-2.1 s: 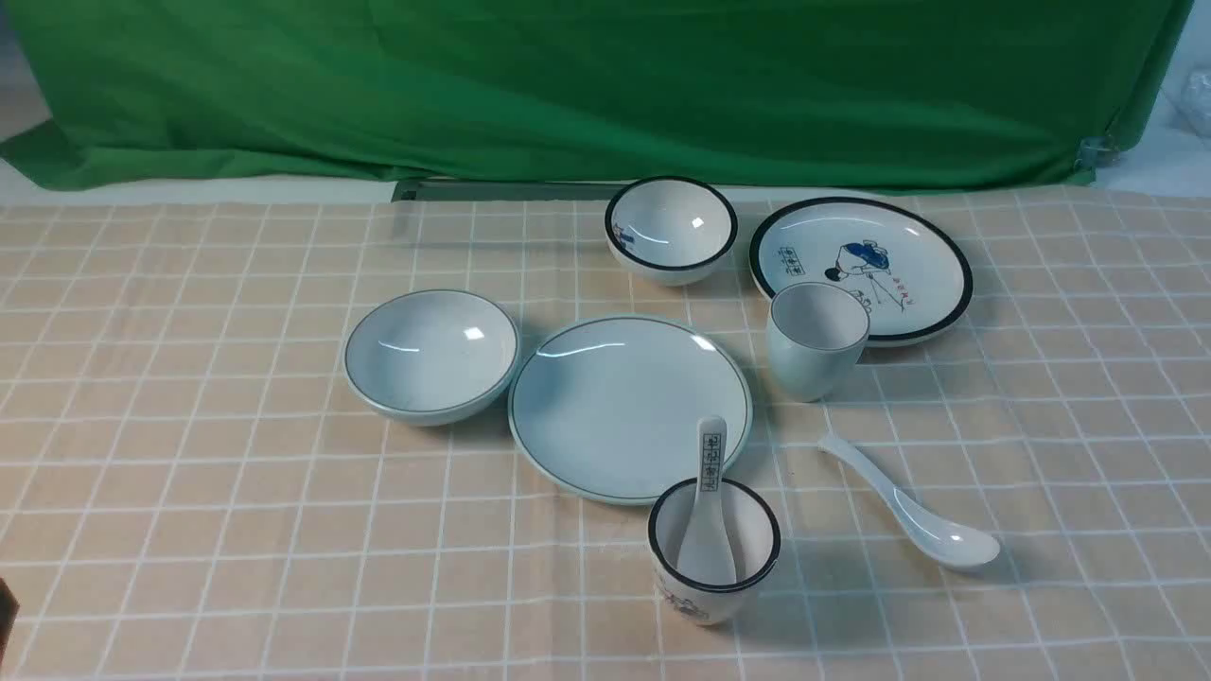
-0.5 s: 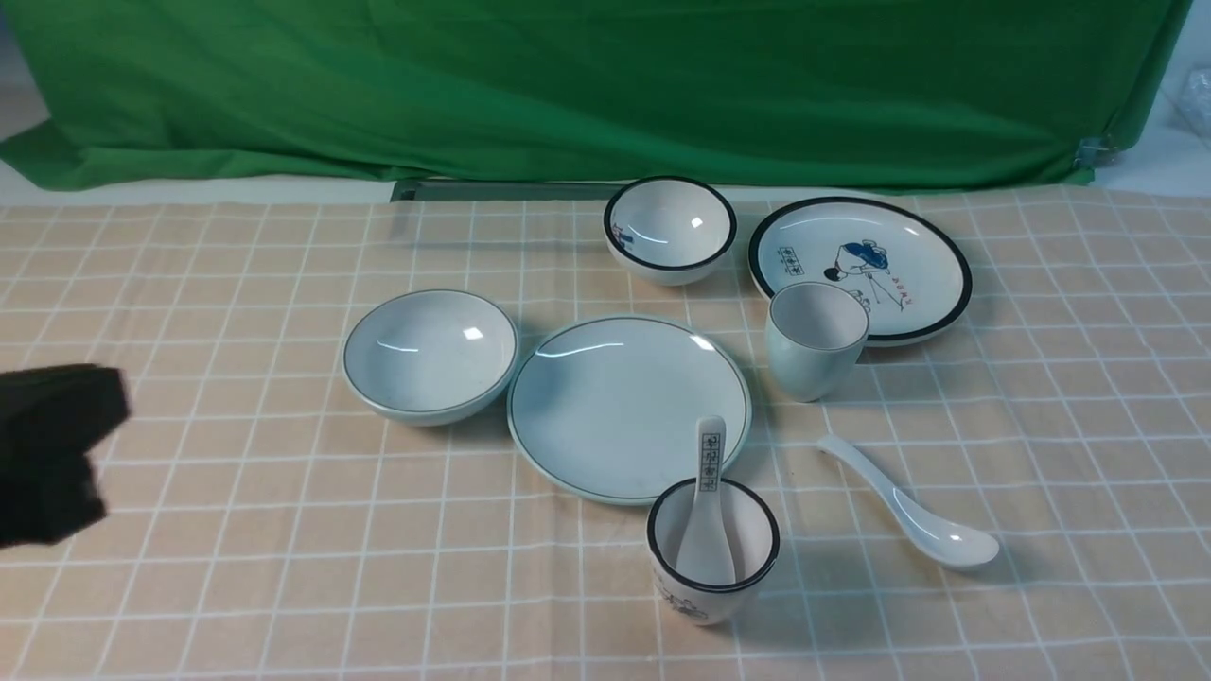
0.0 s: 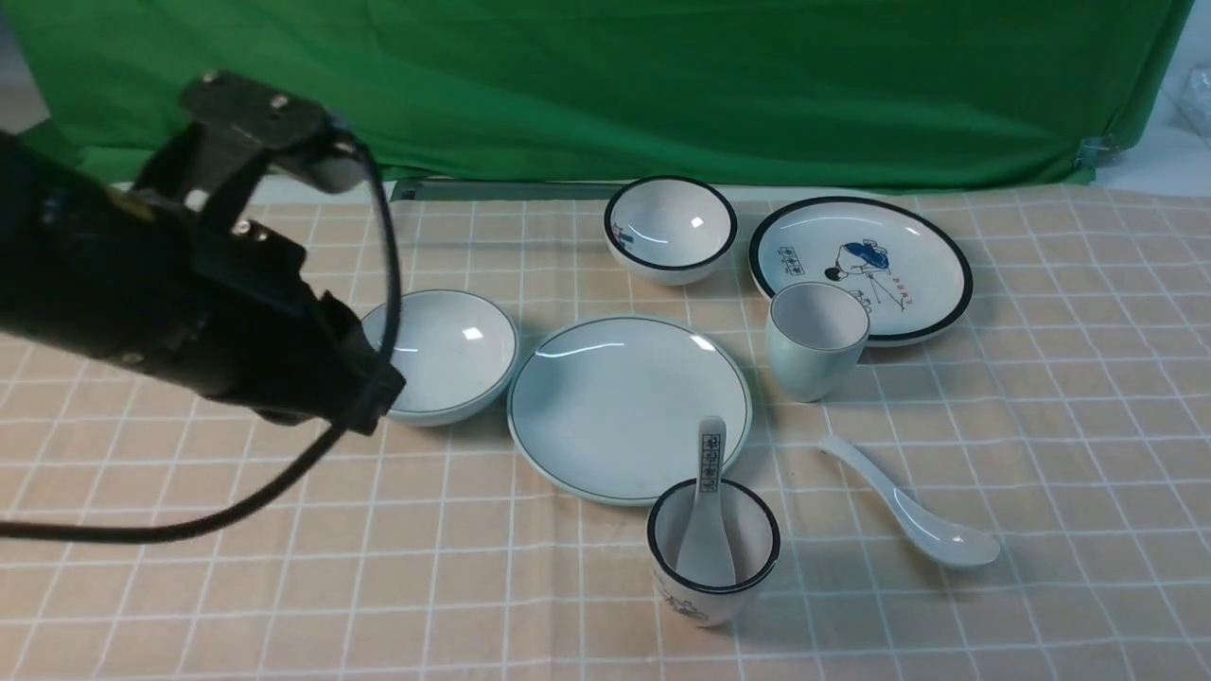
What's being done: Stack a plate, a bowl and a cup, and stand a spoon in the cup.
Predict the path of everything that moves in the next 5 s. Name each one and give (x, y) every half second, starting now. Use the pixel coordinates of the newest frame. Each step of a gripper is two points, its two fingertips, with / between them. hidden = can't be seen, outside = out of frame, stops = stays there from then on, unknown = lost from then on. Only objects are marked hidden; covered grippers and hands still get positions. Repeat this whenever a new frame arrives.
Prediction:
pale blue bowl: (431, 356) (431, 356) (431, 356) (469, 330) (566, 344) (618, 370) (626, 378) stops
pale blue cup: (817, 340) (817, 340) (817, 340) (817, 340) (817, 340) (817, 340) (817, 340) (817, 340) (817, 340) (782, 345) (655, 358)
robot's left gripper: (382, 387)/(385, 388) (442, 368)/(454, 381) (449, 383)/(475, 428) (449, 386)/(452, 392) (630, 425)/(632, 431) (642, 425)/(649, 454) (626, 382)/(652, 448) (487, 241)/(487, 241) (252, 440)/(252, 440) stops
robot's right gripper: outside outside (1182, 595)/outside (1183, 609)/outside (1183, 612)/outside (1181, 616)/outside (1147, 543)/(1189, 516) (877, 340)/(926, 317) (778, 348)/(817, 323) (770, 323)/(779, 317) (606, 379)/(614, 371)

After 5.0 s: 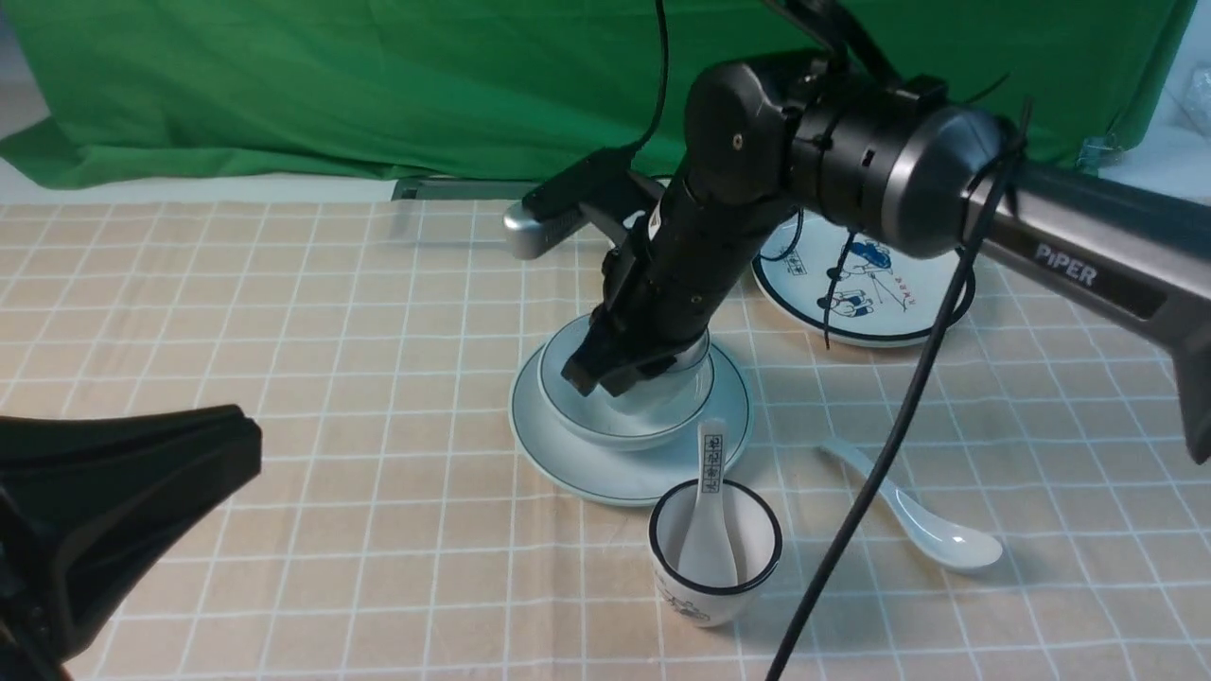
pale blue cup: (655, 358) (630, 367) stops
plain pale ceramic spoon: (914, 509) (914, 509) (914, 509) (914, 509) (935, 496) (804, 368) (649, 253) (613, 260) (616, 296) (617, 306) (617, 306)
robot's left gripper: (243, 439)/(243, 439) (242, 438)/(242, 438) (241, 434)/(242, 434) (257, 431)/(257, 431) (272, 433)/(273, 433) (272, 433)/(273, 434) (273, 434)/(273, 435) (273, 435)/(273, 436) (273, 435)/(273, 436) (189, 396)/(190, 396) (140, 489)/(140, 489)
robot's right gripper: (606, 379)/(614, 371) (582, 385)/(629, 345) (874, 292)/(904, 270) (842, 479)/(888, 452) (848, 472)/(866, 461) (780, 248)/(803, 241) (578, 154)/(605, 141) (589, 187)/(612, 180) (580, 241)/(619, 228) (712, 167)/(759, 149) (1027, 446)/(1039, 439)

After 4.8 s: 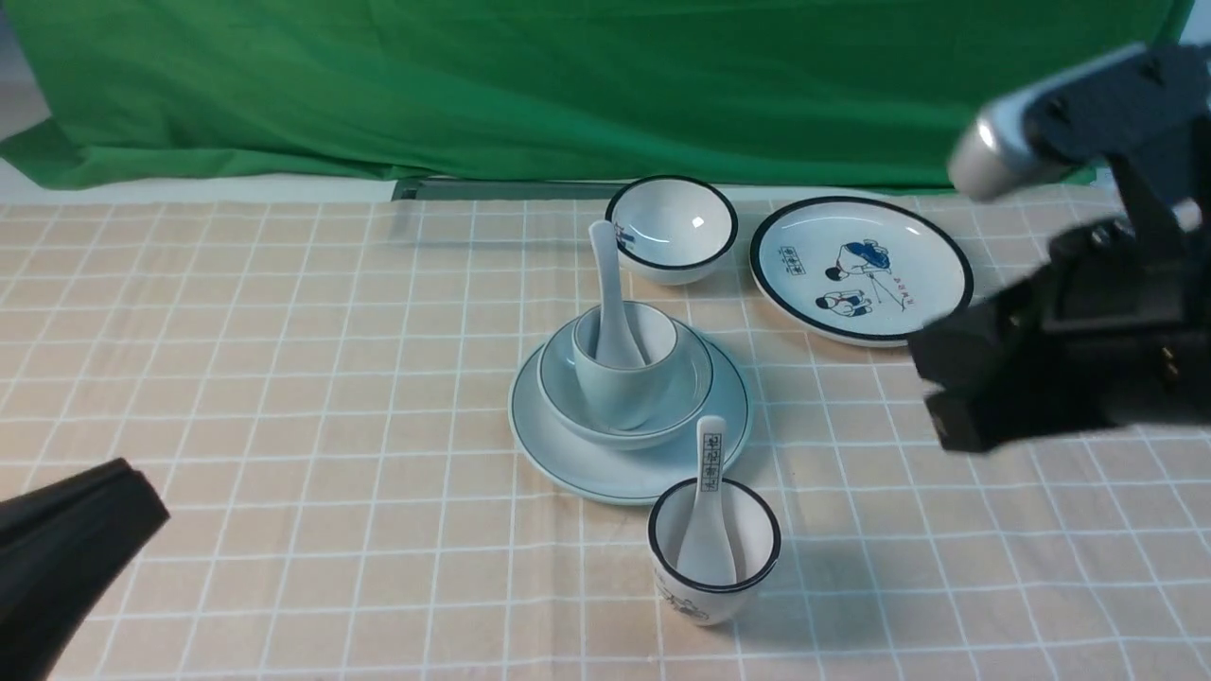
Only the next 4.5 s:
robot's left gripper: (139, 491)/(139, 492) (146, 495)/(147, 495) (146, 495)/(147, 495) (145, 494)/(145, 494) (145, 493)/(145, 494) (144, 492)/(144, 493) (142, 491)/(142, 491) outside (28, 606)/(28, 606) (26, 604)/(27, 604)
robot's right gripper: (925, 341)/(938, 334) (1080, 465)/(1095, 455) outside outside outside outside outside outside outside outside

